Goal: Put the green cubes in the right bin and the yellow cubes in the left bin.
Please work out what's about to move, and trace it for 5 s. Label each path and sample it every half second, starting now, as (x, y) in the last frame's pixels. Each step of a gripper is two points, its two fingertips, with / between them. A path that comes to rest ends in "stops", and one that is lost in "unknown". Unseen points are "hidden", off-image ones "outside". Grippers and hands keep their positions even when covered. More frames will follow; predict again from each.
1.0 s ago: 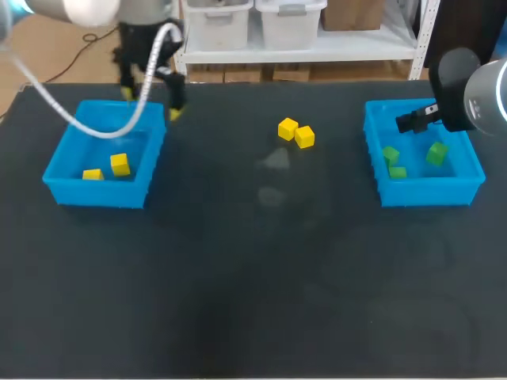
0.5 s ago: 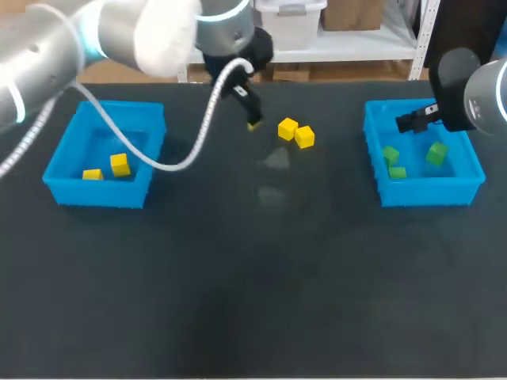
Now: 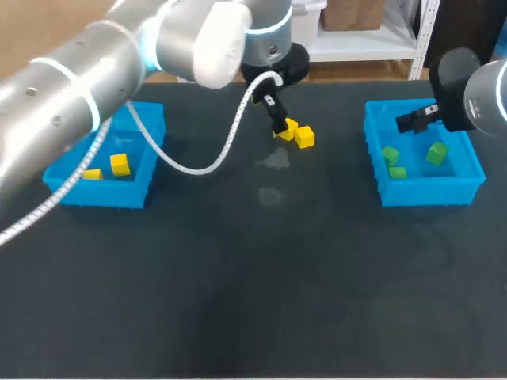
yellow cube: (288, 129) (288, 129) (288, 129) (288, 129) (286, 128) (280, 122) (250, 102) (175, 83) (114, 108) (124, 138) (124, 138)
yellow cube: (304, 137) (304, 137) (304, 137) (306, 136) (312, 132) stops
robot's left gripper: (259, 104)/(277, 134) (271, 100)/(291, 127) (270, 104)/(294, 130) (269, 107)/(294, 131) (273, 112)/(297, 135) (281, 116)/(288, 124) (257, 96)/(266, 105) (172, 74)/(184, 82) (110, 100)/(124, 106) (126, 95)/(159, 112) (222, 91)/(248, 118)

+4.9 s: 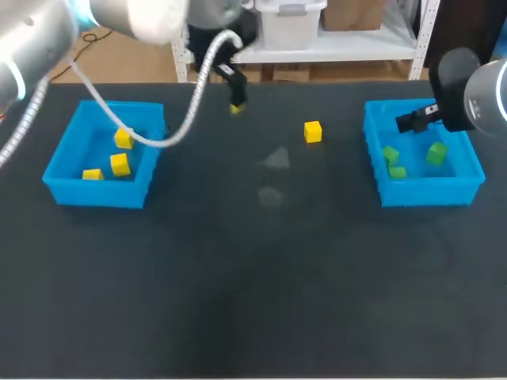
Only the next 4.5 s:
yellow cube: (313, 131) (313, 131) (313, 131) (313, 131) (313, 131) (307, 132) (269, 110) (201, 91) (142, 125) (107, 146)
robot's left gripper: (204, 83)/(233, 109) (261, 103)/(278, 133) (296, 109)/(311, 138) (308, 117)/(322, 147) (311, 120)/(325, 151) (312, 130)/(317, 146) (276, 112)/(280, 124) (173, 75)/(183, 85) (102, 125)/(116, 130) (88, 130)/(130, 135)

